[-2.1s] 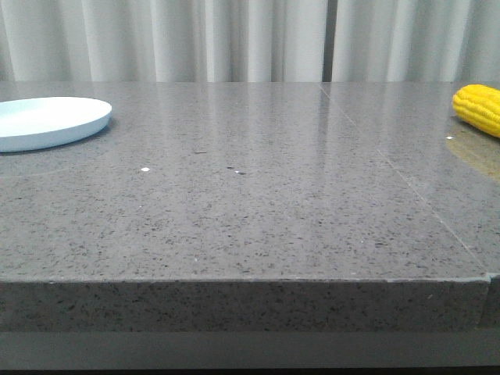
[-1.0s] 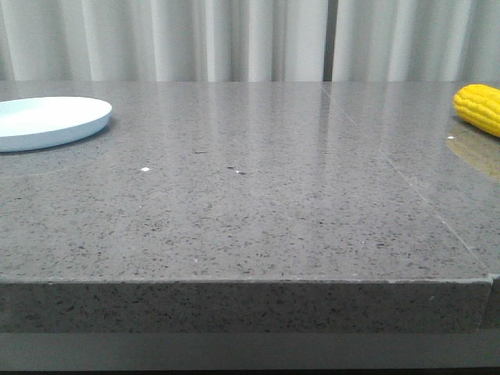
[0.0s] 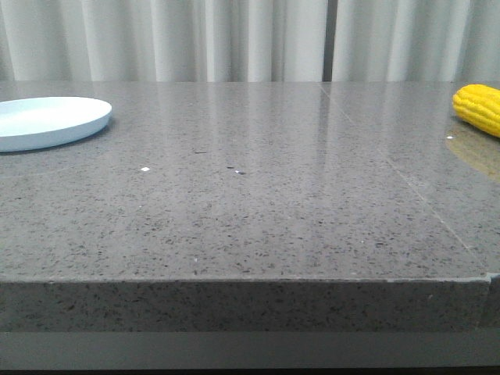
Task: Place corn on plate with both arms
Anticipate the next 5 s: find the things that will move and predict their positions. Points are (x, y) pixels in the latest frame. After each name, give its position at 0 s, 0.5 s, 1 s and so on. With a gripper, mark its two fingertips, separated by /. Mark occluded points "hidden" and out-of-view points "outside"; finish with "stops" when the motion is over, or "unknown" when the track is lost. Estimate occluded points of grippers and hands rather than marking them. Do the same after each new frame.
light blue plate: (44, 123) (44, 123) (44, 123) (44, 123) (44, 123) (44, 123) (46, 123) (74, 101) (176, 90) (236, 116) (247, 145)
left gripper: outside outside outside outside outside outside outside outside (114, 77)/(104, 81) (173, 66)/(148, 70) (184, 35)/(135, 39)

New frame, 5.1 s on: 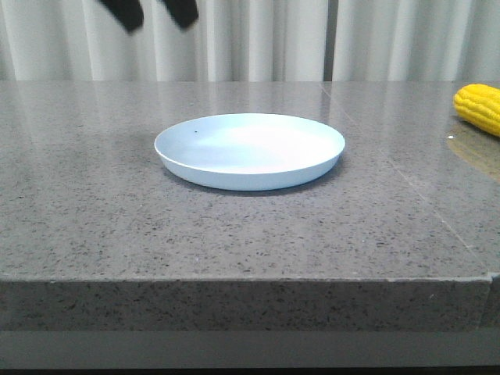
yellow corn cob: (482, 109) (482, 109) (482, 109) (482, 109) (482, 109) (481, 109) (479, 108) (371, 105) (263, 102) (251, 127) (250, 127)
right gripper: outside outside outside outside outside (480, 111)/(498, 105) (477, 131)/(498, 121) (356, 123)/(396, 115) (234, 115)/(291, 109) (214, 116)/(281, 134) outside

